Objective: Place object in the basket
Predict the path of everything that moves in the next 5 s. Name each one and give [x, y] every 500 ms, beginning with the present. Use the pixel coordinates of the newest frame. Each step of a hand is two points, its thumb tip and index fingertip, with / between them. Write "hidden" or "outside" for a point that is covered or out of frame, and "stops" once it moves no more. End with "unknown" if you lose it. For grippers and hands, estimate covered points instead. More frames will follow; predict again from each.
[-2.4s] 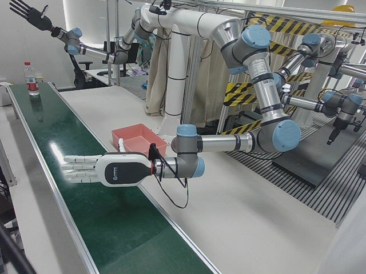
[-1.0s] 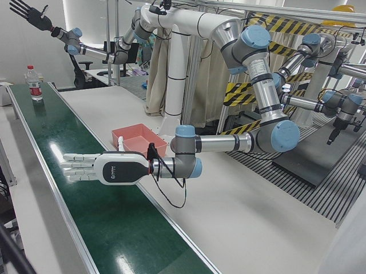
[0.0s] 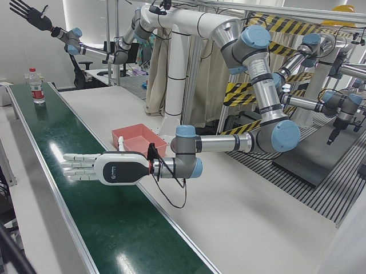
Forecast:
clear plastic bottle with red cap and label: [36, 87] [37, 88] [38, 90] [40, 92] [41, 93] [42, 95] [43, 96] [45, 98] [47, 100] [48, 102] [49, 104]

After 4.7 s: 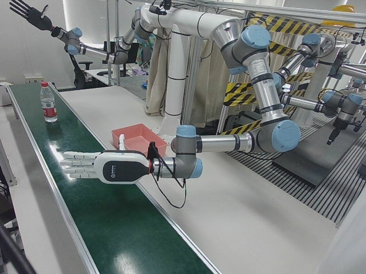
clear plastic bottle with red cap and label: [49, 103] [50, 105] [51, 107] [53, 109] [54, 112] [56, 114] [58, 116] [59, 119] [62, 122] [64, 125] [66, 128]
right white robot hand: [122, 135]/[63, 155] [122, 136]/[63, 155] [122, 136]/[63, 155] [121, 136]/[63, 155] [121, 137]/[63, 156] [120, 138]/[63, 157] [114, 134]/[58, 153] [108, 131]/[52, 148] [105, 130]/[51, 145] [100, 129]/[48, 143] [95, 127]/[44, 140]

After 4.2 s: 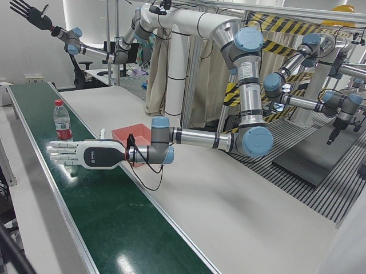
clear plastic bottle with red cap and label: [63, 124] [65, 127] [67, 129] [69, 132] [71, 135] [74, 138] [79, 135] [88, 125] [100, 110] [109, 105] [118, 104]
right white robot hand: [103, 130]/[50, 144] [98, 128]/[46, 141] [93, 127]/[42, 139] [88, 126]/[39, 137] [87, 126]/[42, 136] [87, 126]/[45, 136] [89, 124]/[55, 131] [96, 116]/[69, 120] [107, 103]/[83, 104] [118, 98]/[93, 99] [128, 95]/[103, 98]

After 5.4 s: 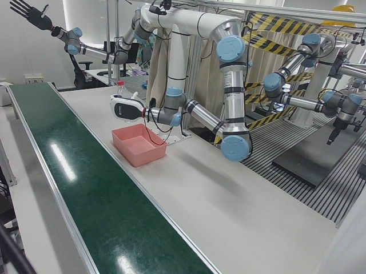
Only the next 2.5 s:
clear plastic bottle with red cap and label: [126, 102] [139, 126] [146, 142] [142, 139] [137, 136] [134, 134]
right white robot hand: [137, 93]/[112, 97] [140, 94]/[115, 102] [143, 94]/[117, 105] [145, 93]/[117, 103] [146, 91]/[117, 101] [147, 90]/[117, 100]

